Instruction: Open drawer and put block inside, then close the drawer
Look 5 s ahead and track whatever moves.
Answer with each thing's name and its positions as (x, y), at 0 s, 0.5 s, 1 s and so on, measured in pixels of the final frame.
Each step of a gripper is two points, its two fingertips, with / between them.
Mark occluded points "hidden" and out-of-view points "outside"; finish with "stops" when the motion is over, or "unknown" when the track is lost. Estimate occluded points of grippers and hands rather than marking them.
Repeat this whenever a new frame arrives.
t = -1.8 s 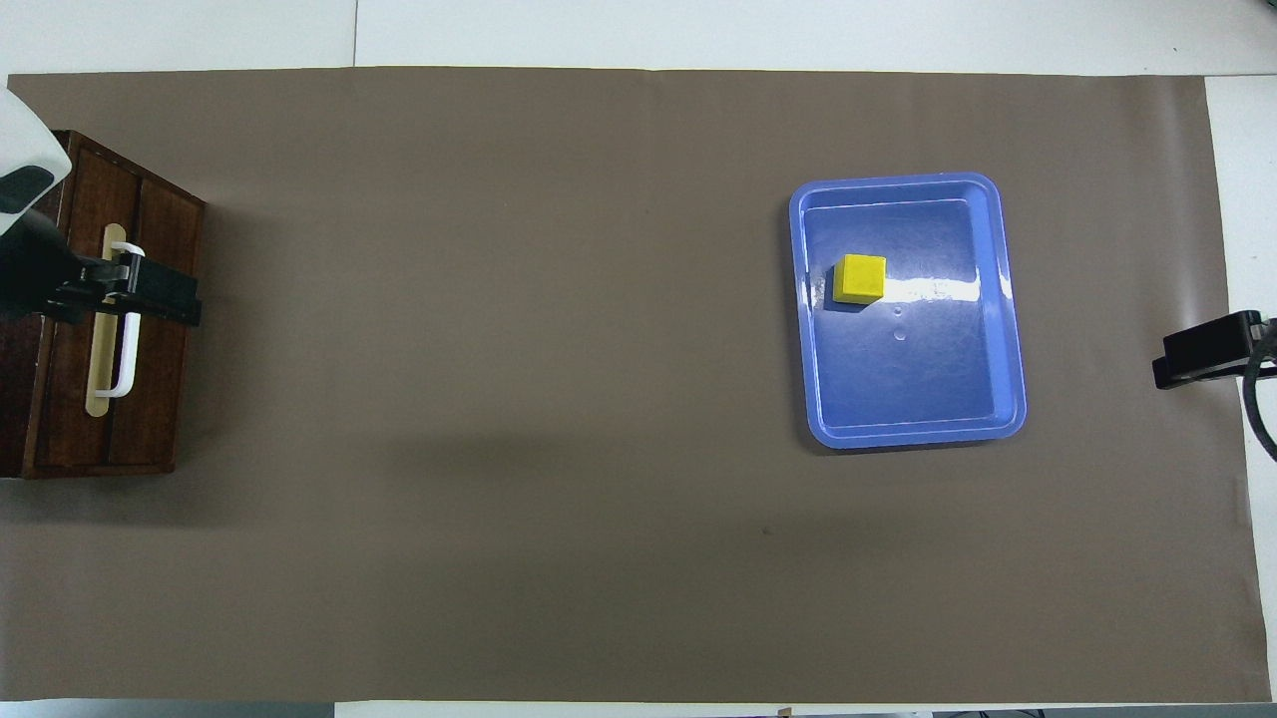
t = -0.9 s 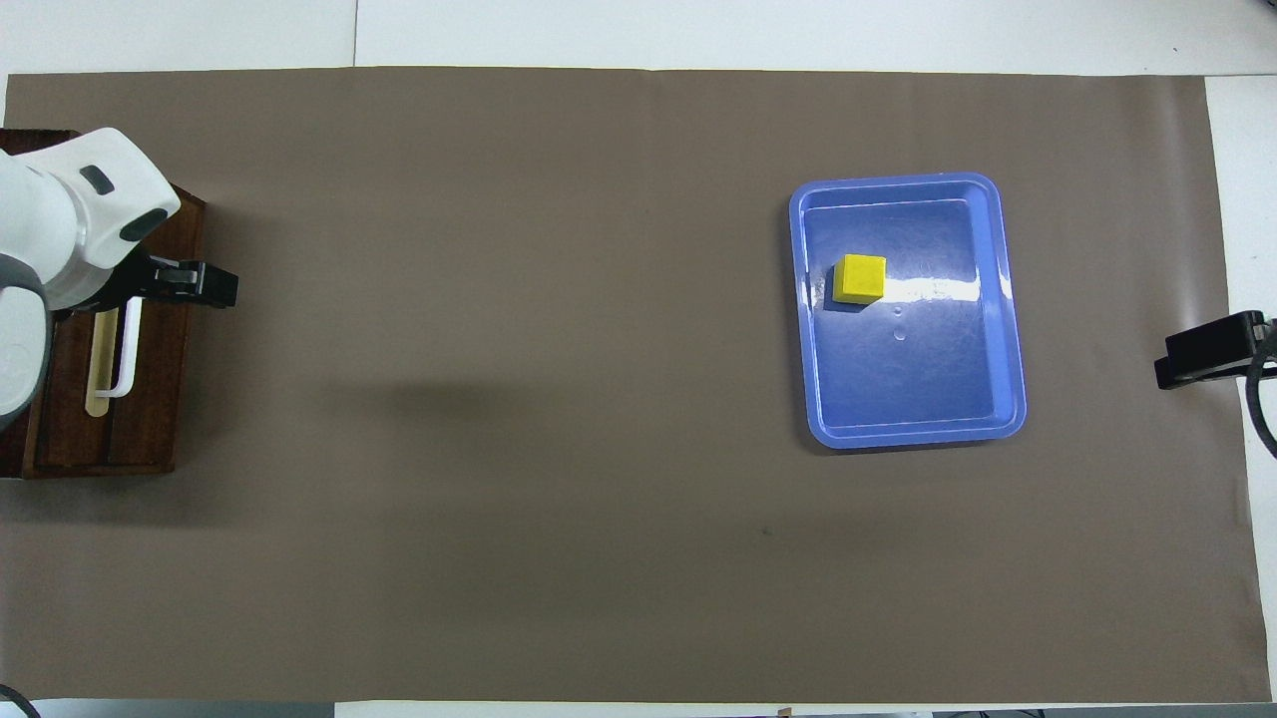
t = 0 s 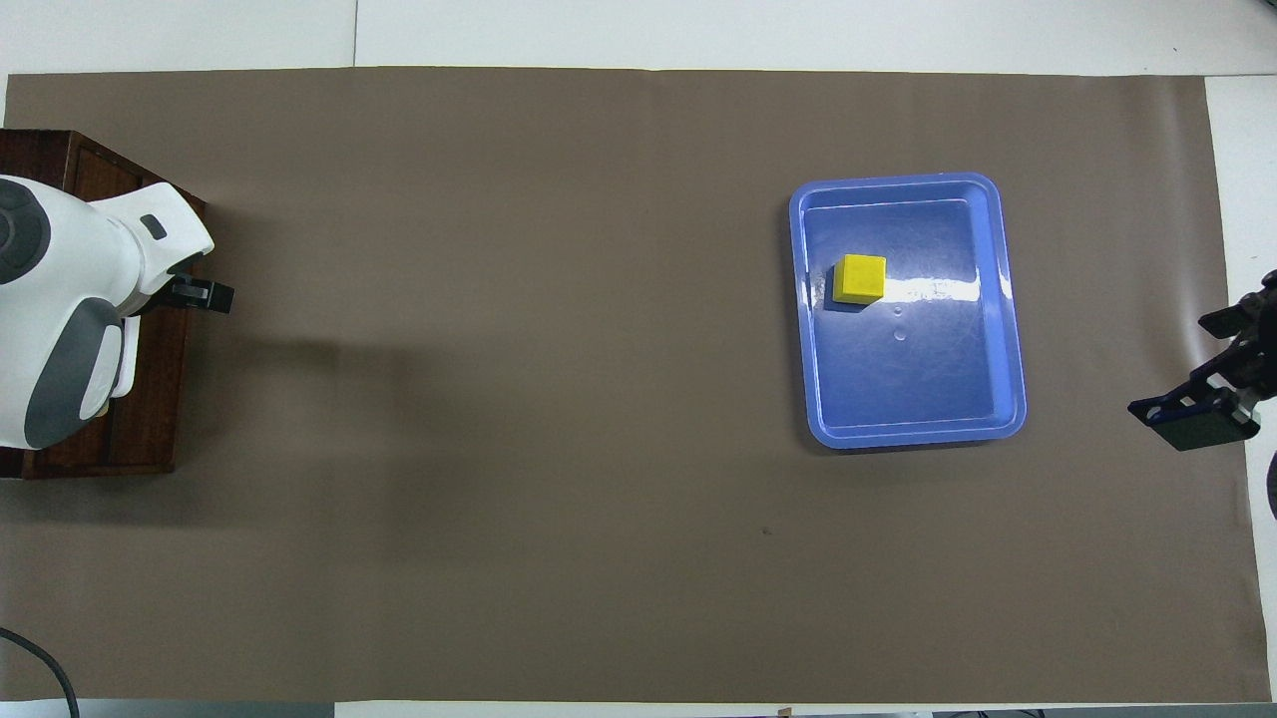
wooden drawer with white handle: (32, 315) (32, 315) (85, 315) (136, 315) (160, 315) stops
robot's left gripper: (208, 297)/(115, 279) (217, 301)/(128, 283) (270, 288)/(182, 279) (356, 296)/(273, 292) (377, 298)/(294, 296) (384, 283)/(295, 286) (344, 256)/(245, 272) (325, 240)/(235, 285) (319, 227)/(251, 299) (329, 230)/(273, 311) (320, 223)/(286, 314)
robot's right gripper: (1214, 331)/(1146, 409) (1121, 310)/(1102, 407) (1026, 297)/(1021, 384) (962, 246)/(955, 326) (923, 252)/(916, 324) (904, 251)/(901, 320) (889, 235)/(889, 307) (878, 234)/(879, 306) (868, 247)/(870, 317) (865, 254)/(866, 311) (862, 262)/(863, 303)

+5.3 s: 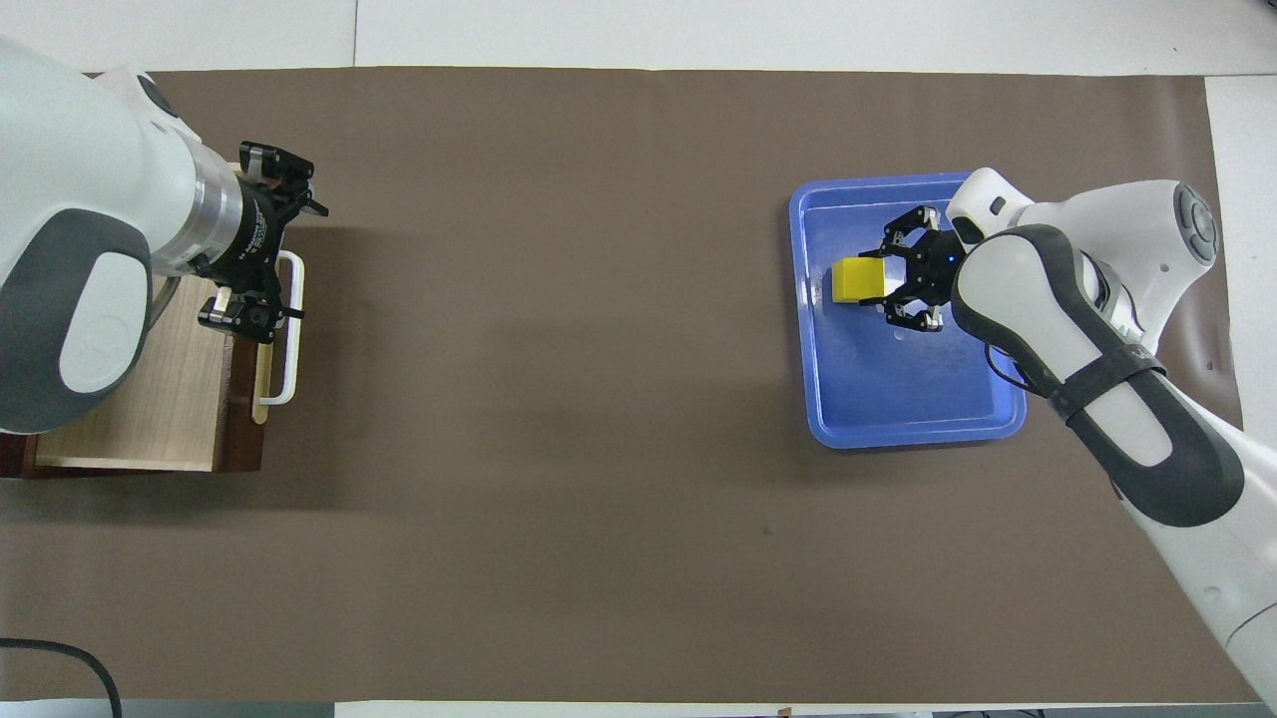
yellow block: (860, 279) (843, 276) (766, 287) (739, 291) (687, 300) (633, 311) (626, 311) (621, 309) (609, 309) (592, 309) (384, 256)
robot's left gripper: (317, 212)/(299, 307) (385, 213)/(379, 304) (454, 226)/(460, 313) (487, 237)/(491, 325) (549, 240)/(556, 329) (576, 252)/(582, 341) (598, 259)/(602, 348) (602, 287)/(603, 344) (600, 289)/(601, 341) (587, 289)/(589, 341) (394, 221)/(398, 275)
robot's right gripper: (863, 255)/(864, 296) (852, 250)/(856, 294) (776, 261)/(781, 309) (733, 267)/(738, 316) (670, 282)/(671, 332) (647, 283)/(646, 333) (625, 289)/(624, 340) (623, 286)/(621, 337) (622, 287)/(621, 339) (630, 262)/(621, 350) (638, 257)/(628, 345)

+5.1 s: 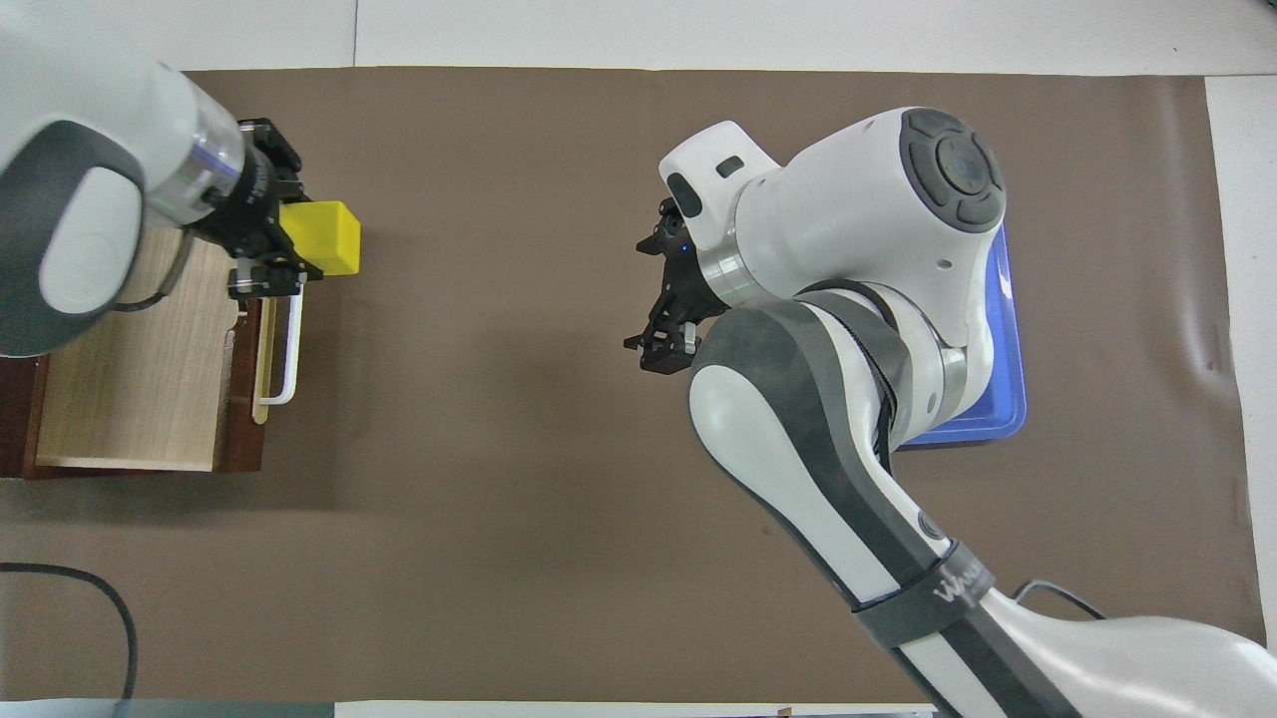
yellow block: (321, 239) (195, 260) (151, 318) (181, 339) (188, 343) (163, 341) (140, 339) hidden hidden hidden hidden
wooden drawer with white handle: (160, 315) (160, 315) (160, 315) (160, 315) (160, 315) (141, 315) (78, 315) (32, 315) stops
robot's left gripper: (307, 215)/(309, 271) (99, 235)/(96, 289) (151, 298)/(148, 346) (161, 276)/(154, 356) (295, 257)/(283, 340) (250, 271)/(238, 350) (92, 270)/(80, 352) (102, 242)/(58, 327) (220, 289)/(118, 338) (211, 314)/(100, 339) (175, 321)/(63, 331)
robot's right gripper: (647, 251)/(635, 339) (770, 210)/(740, 292) (917, 205)/(865, 281) (1090, 299)/(1001, 346) (1196, 355)/(1086, 372) (1229, 372)/(1116, 381) (1258, 380)/(1138, 387) (1264, 382)/(1144, 388) stops

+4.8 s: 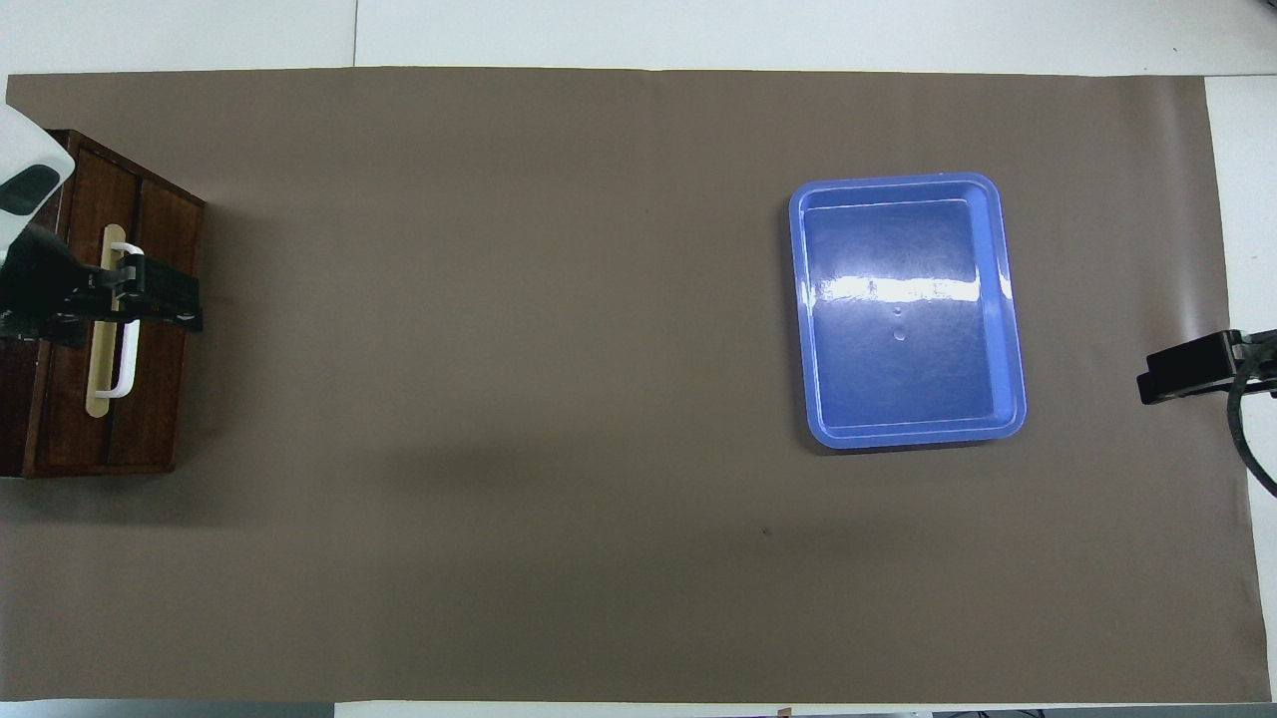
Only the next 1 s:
robot's left gripper: (192, 319)/(81, 335) (194, 317)/(80, 319) (171, 320)/(59, 316)

